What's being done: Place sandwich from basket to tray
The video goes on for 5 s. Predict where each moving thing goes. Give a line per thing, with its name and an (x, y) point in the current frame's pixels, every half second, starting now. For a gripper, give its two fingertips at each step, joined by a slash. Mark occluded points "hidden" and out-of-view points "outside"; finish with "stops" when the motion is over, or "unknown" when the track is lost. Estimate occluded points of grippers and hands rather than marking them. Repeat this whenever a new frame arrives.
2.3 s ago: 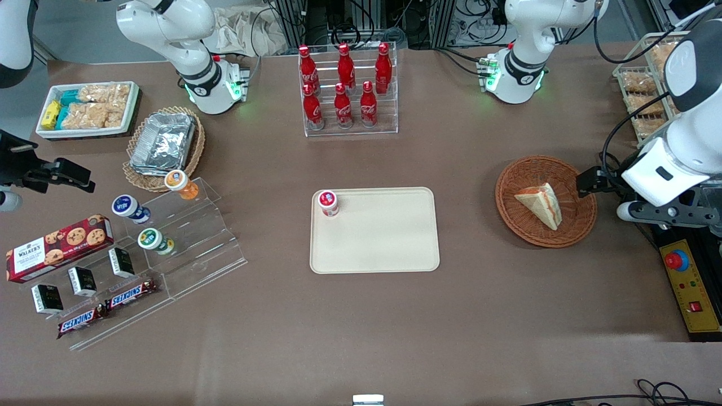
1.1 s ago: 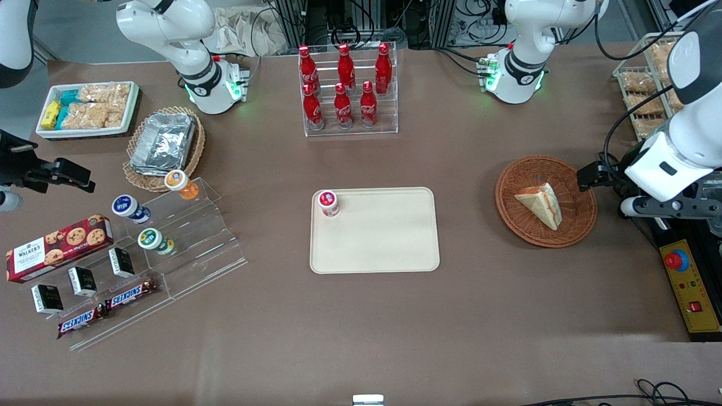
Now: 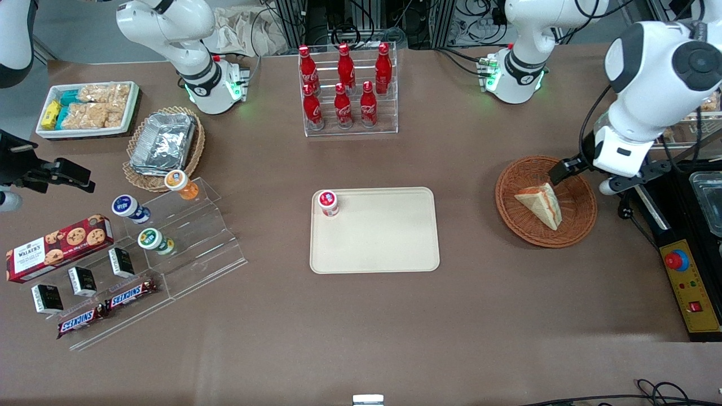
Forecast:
triangular sandwich: (541, 204) (541, 204) (541, 204) (541, 204) (541, 204) (541, 204) (546, 203) (554, 201) (581, 196) (575, 198) (521, 206)
gripper: (554, 183)/(587, 169) (541, 186)/(566, 168) (530, 191)/(550, 170) (526, 199)/(544, 178) (525, 203)/(543, 181) (532, 204)/(549, 183) (537, 202)/(544, 193) (547, 197)/(554, 188) (573, 191)/(580, 182) (577, 188)/(587, 182) (510, 189)/(522, 186)

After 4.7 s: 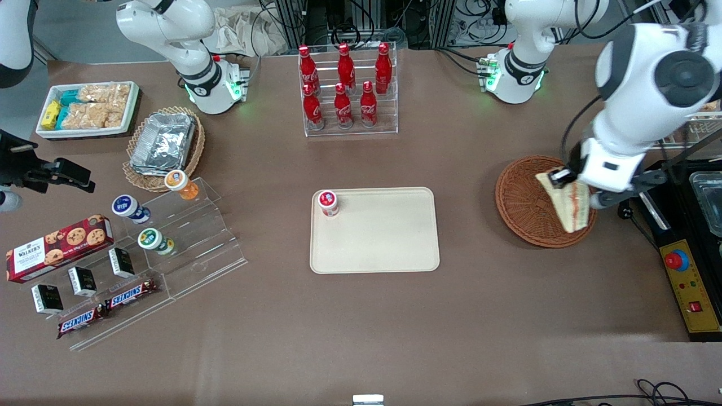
triangular sandwich: (567, 200) (497, 209) (469, 217) (448, 223) (428, 230) stops
gripper: (558, 187)/(569, 182) (488, 191)/(500, 188) (437, 203)/(448, 202) (427, 218)/(438, 217) (420, 221)/(430, 220) (417, 220)/(427, 219) (414, 222)/(435, 220) (417, 221)/(450, 216) (455, 207)/(492, 203) (508, 205)/(549, 201) (581, 192)/(626, 191)

